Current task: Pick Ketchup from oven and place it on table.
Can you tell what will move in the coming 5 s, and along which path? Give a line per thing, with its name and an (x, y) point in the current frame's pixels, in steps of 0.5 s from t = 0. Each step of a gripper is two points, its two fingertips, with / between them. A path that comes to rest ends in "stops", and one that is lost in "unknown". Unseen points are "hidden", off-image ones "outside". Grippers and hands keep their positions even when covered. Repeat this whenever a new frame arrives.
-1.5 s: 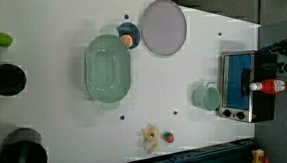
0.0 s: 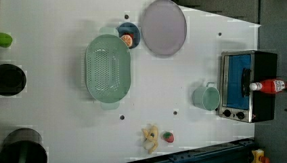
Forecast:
red ketchup bottle: (270, 86) (270, 86) (270, 86) (271, 87) (270, 87) (274, 83) hidden hidden (215, 82) (203, 85) (191, 87)
black robot gripper: outside outside (275, 81)/(276, 101) (274, 79)/(273, 98) (274, 80)/(273, 96) (277, 75)/(278, 92) outside outside (205, 73)/(223, 86) (202, 72)/(217, 86) (198, 70)/(210, 85)

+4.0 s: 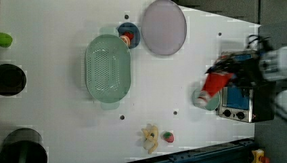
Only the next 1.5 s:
red ketchup bottle: (215, 82) (203, 85) (191, 87) (179, 90)
black robot gripper: (205, 73)/(223, 86) (202, 72)/(217, 86) (198, 70)/(210, 85) (194, 69)/(204, 85)

